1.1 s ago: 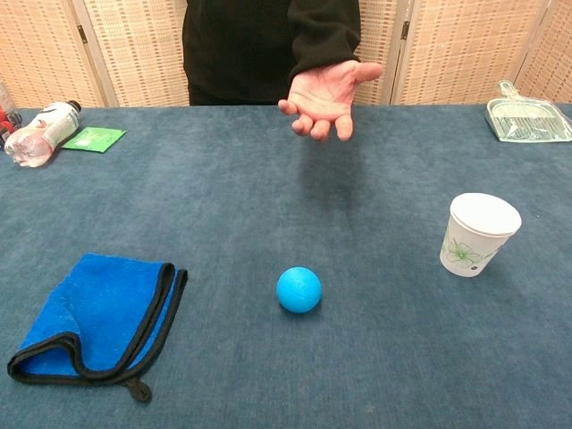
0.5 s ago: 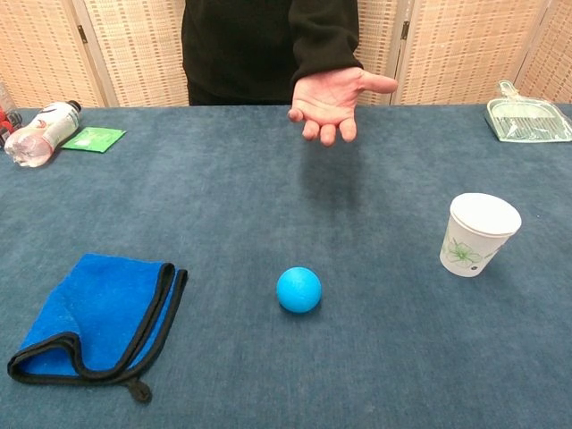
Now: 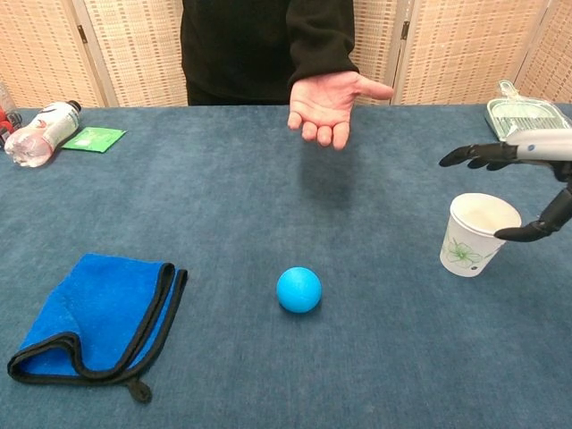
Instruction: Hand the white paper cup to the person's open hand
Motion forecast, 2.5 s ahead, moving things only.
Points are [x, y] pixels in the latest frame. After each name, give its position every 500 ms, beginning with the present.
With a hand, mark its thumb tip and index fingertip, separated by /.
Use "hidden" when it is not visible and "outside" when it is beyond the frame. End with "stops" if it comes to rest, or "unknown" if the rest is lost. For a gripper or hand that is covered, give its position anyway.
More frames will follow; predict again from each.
white paper cup with green flower print: [478, 235] [482, 231] [435, 147] [376, 88] [335, 80] [329, 78]
black and silver robot hand: [495, 234]/[440, 164] [477, 229]/[433, 188] [429, 128]/[393, 106] [376, 73]/[344, 35] [341, 75]/[310, 12] [521, 135]/[482, 29]
human hand: [392, 93]/[339, 147] [399, 99]/[348, 151] [400, 102]/[350, 152] [385, 106]/[347, 148] [360, 114]/[342, 141] [356, 115]/[342, 140]

